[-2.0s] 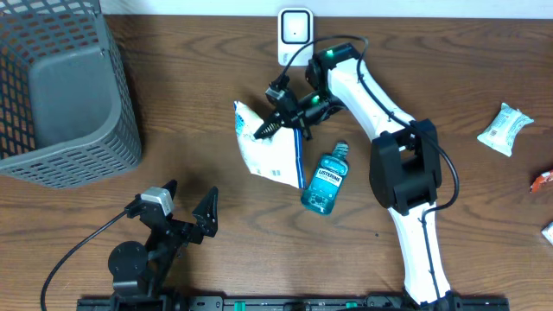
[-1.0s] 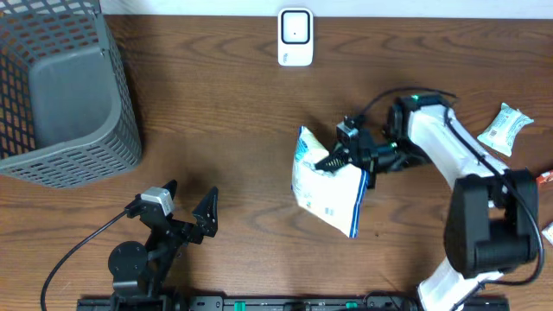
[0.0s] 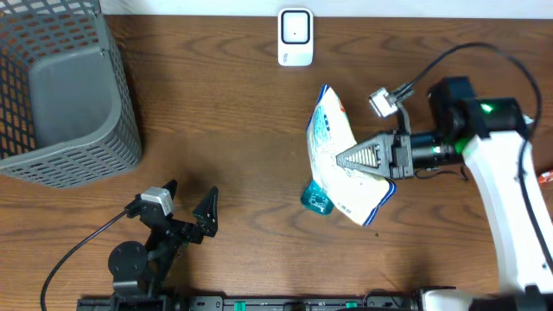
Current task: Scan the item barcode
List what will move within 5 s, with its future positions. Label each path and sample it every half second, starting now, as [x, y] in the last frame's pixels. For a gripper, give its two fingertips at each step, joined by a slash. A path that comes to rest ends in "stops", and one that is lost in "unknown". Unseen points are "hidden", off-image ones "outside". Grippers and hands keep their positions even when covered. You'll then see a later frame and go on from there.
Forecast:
white and yellow snack bag: [346, 161] [317, 81] [303, 19] hidden hidden hidden hidden [459, 89] [482, 124] [504, 139] [509, 142]
pale teal wipes packet: [505, 129] [505, 129] [505, 129] [505, 129] [505, 129] [505, 129] [505, 129] [505, 129] [512, 143] hidden [544, 168]
red-orange snack wrapper: [544, 180] [544, 180] [544, 180] [544, 180] [544, 180] [544, 180] [544, 180] [544, 180] [544, 180] [550, 196] hidden
robot's right gripper: [339, 158]/[339, 158] [313, 89]/[313, 89] [300, 33]/[300, 33] outside outside [281, 3]/[281, 3] [313, 16]/[313, 16] [445, 73]/[446, 73] [471, 112]/[471, 112] [486, 115]/[512, 131] [465, 46]/[503, 72]

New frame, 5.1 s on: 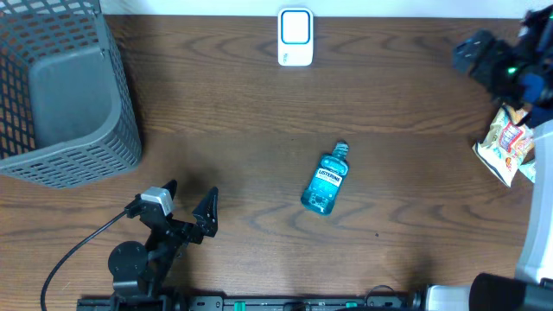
blue Listerine mouthwash bottle: [326, 180] [326, 180] [326, 180] [326, 180] [326, 180] [326, 180] [326, 173] [314, 155] [286, 157] [282, 130] [276, 121]
robot's right gripper: [449, 52]/[486, 80] [350, 93]/[391, 108] [303, 150]/[341, 166] [295, 155]/[332, 172] [308, 159]/[343, 177] [318, 163]/[347, 177] [325, 160]/[348, 167] [296, 144]/[319, 138] [278, 161]/[289, 145] [271, 130]/[282, 110] [268, 126]/[274, 102]

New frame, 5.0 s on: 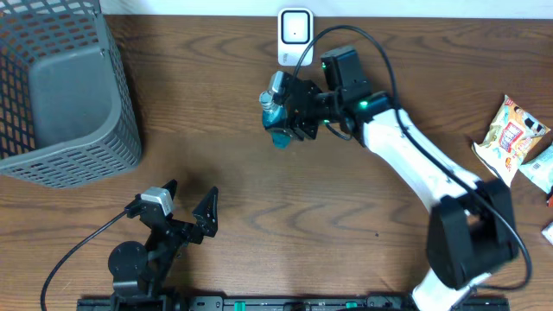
blue Listerine mouthwash bottle: [276, 121] [268, 121] [273, 119] [276, 117] [276, 117] [276, 117] [282, 110] [303, 111] [321, 132] [330, 135] [329, 104]
robot's right gripper: [268, 126]/[274, 102] [261, 129]/[267, 101] [264, 128]/[275, 93] [270, 86]/[303, 67] [255, 91]/[295, 100] [261, 95]/[293, 104] [283, 99]/[292, 102] [306, 100]/[312, 100] [320, 125]/[323, 123] [336, 138]/[344, 135] [321, 103]/[333, 98]

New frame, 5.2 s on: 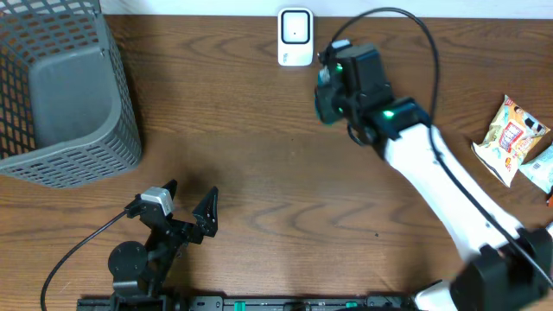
white and yellow snack bag: [509, 142] [509, 142] [509, 142] [509, 142] [509, 142] [510, 142] [516, 146] [526, 157] stops
blue Listerine mouthwash bottle: [328, 93] [317, 46] [305, 17] [294, 25] [342, 44] [426, 70] hidden [496, 111] stops
pale teal wipes packet: [544, 168] [544, 168] [544, 168] [544, 168] [544, 168] [545, 168] [546, 171] hidden [550, 184] hidden [550, 184]
robot's right gripper: [320, 89]/[332, 85] [315, 24]/[327, 19] [286, 15]/[293, 8] [285, 25]/[289, 18] [321, 28]/[325, 19] [432, 68]/[443, 64] [481, 96]/[507, 97] [493, 38]/[543, 58] [498, 88]/outside [509, 170]/outside [497, 169]/outside

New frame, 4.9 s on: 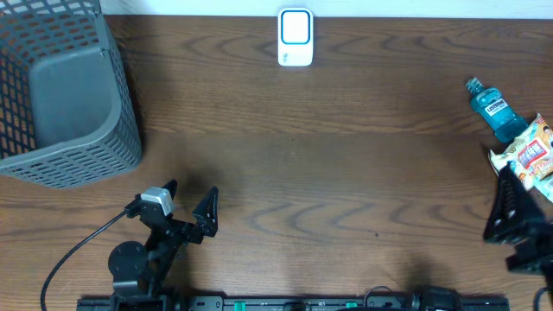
robot's left gripper: [176, 182]/[214, 189] [176, 182]/[214, 189] [176, 182]/[214, 189] [176, 182]/[214, 189] [176, 182]/[214, 189] [176, 182]/[214, 189] [176, 182]/[214, 189] [176, 182]/[214, 189] [168, 173]/[208, 181] [136, 183]/[175, 172] [135, 183]/[174, 172]
robot's right gripper: [505, 165]/outside [439, 175]/[502, 167] [423, 175]/[479, 169] [403, 170]/[451, 168] [396, 176]/[441, 175] stops

